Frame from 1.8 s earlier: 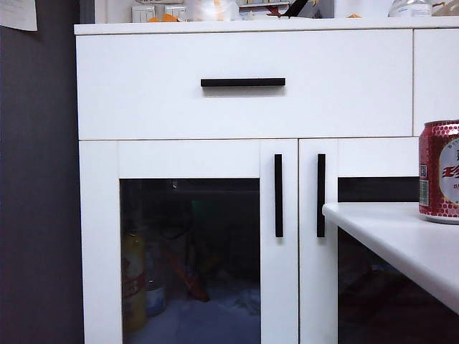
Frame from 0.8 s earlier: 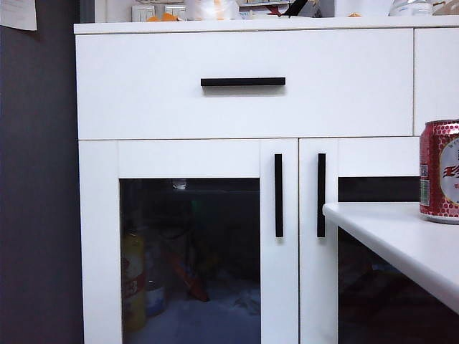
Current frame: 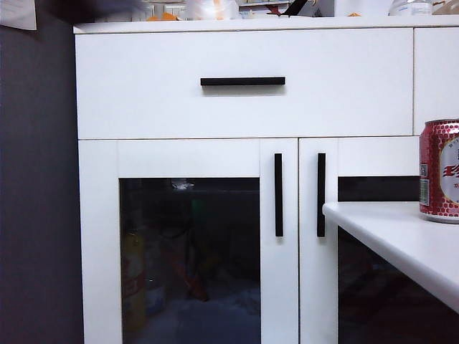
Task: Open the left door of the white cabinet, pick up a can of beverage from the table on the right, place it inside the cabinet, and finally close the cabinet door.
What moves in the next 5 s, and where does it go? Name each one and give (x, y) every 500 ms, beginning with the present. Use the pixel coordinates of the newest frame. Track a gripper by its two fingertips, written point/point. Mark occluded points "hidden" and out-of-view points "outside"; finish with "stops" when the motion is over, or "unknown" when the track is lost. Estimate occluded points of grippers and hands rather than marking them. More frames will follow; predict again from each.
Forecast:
robot's left gripper: (148, 8)/outside (241, 111)/(288, 97) (259, 155)/(304, 144) (258, 161)/(302, 152) (262, 175)/(306, 167) (257, 173)/(301, 165) (278, 170)/(283, 169) (273, 170)/(295, 164) (270, 179)/(291, 175) (277, 177)/(284, 176) (284, 176)/(287, 176)

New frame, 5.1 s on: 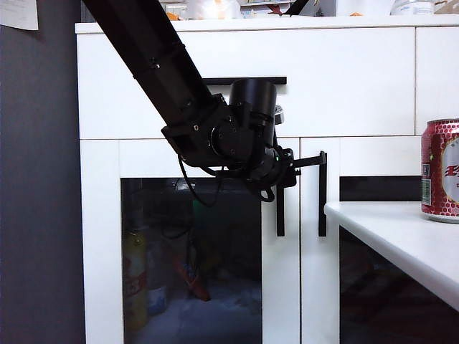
white cabinet door with glass panel: (190, 242) (190, 242) (190, 242) (190, 241) (188, 241) (182, 239) (180, 239) stops
robot's left gripper: (284, 176)/(287, 176) (284, 176)/(287, 176) (284, 176)/(287, 176) (281, 177)/(284, 177) (267, 183)/(270, 183) (236, 186)/(240, 186) (234, 183)/(237, 183) (231, 182)/(234, 181) stops
robot's right gripper: outside outside outside outside outside outside/(378, 11) (302, 124)/(303, 124) (264, 135)/(264, 135) (264, 141)/(265, 142) (263, 139)/(263, 140) (261, 134)/(261, 135)

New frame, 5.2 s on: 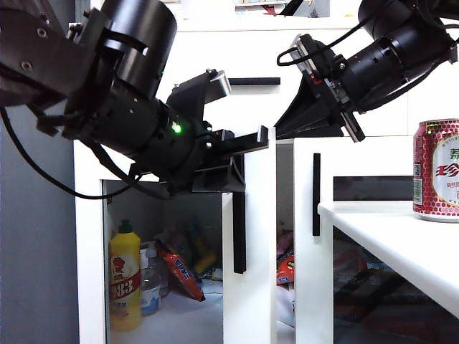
white cabinet door with glass panel: (176, 239) (173, 238) (169, 238) (149, 236) (136, 235) (92, 232) (55, 233) (43, 238) stops
robot's left gripper: (227, 183)/(231, 183) (222, 184)/(225, 184) (213, 184)/(217, 184) (141, 182)/(179, 190) (81, 151)/(130, 155) outside outside outside outside outside (142, 6)/outside
robot's right gripper: (259, 131)/(260, 132) (242, 140)/(243, 141) (234, 174)/(235, 175) (197, 166)/(197, 168) (185, 157)/(185, 158) (104, 145)/(105, 147) (42, 128)/(44, 130) outside outside outside outside

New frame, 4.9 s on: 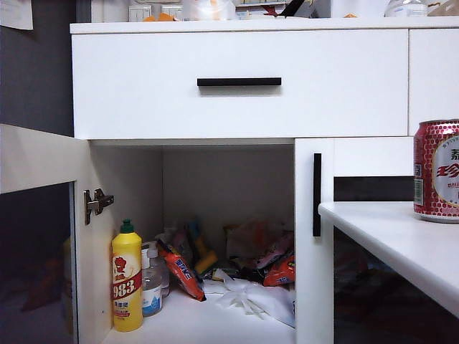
red beverage can: (443, 172) (443, 172) (443, 172) (443, 172) (443, 172) (443, 172) (445, 172) (413, 139) (315, 84) (252, 167) (237, 211)
robot's left gripper: outside (181, 15)/outside (202, 52)/(248, 8) (295, 100)/(345, 58) (393, 122)/outside (420, 157)/outside (433, 164)/outside (397, 139)/(442, 124) (285, 66)/(316, 43) (231, 155)/(260, 147) (217, 202)/(247, 198)
robot's right gripper: outside (457, 57)/outside (441, 150)/outside outside outside stops

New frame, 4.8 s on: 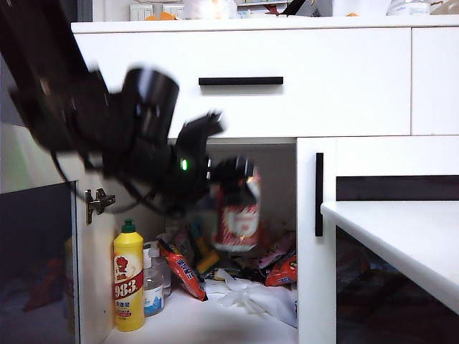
red beverage can: (238, 209) (235, 215) (215, 224) (203, 240) (200, 253) (206, 280) (219, 317) (218, 330) hidden hidden hidden
robot's left gripper: (224, 202)/(255, 198) (222, 187)/(248, 182) (174, 219)/(198, 216) (190, 241)/(213, 241) (188, 238)/(210, 240) (188, 224)/(219, 227) (206, 220)/(224, 219) (205, 253)/(205, 253) (205, 237)/(205, 237) (192, 53)/(192, 52) outside

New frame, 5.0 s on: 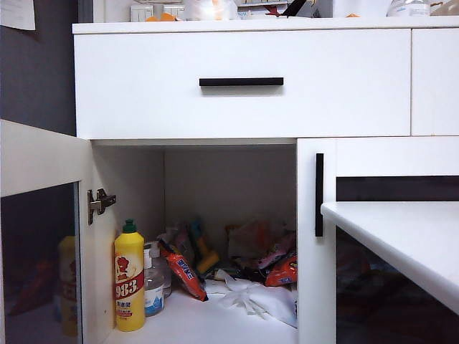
white cabinet door with glass panel: (44, 236) (44, 236) (58, 235) (131, 237) (184, 239) (189, 241) stops
robot's left gripper: outside outside (24, 149)/(25, 149) (136, 164)/(136, 164) (182, 173)/(182, 172) (199, 165)/(199, 165) (201, 154)/(201, 154) outside outside outside outside

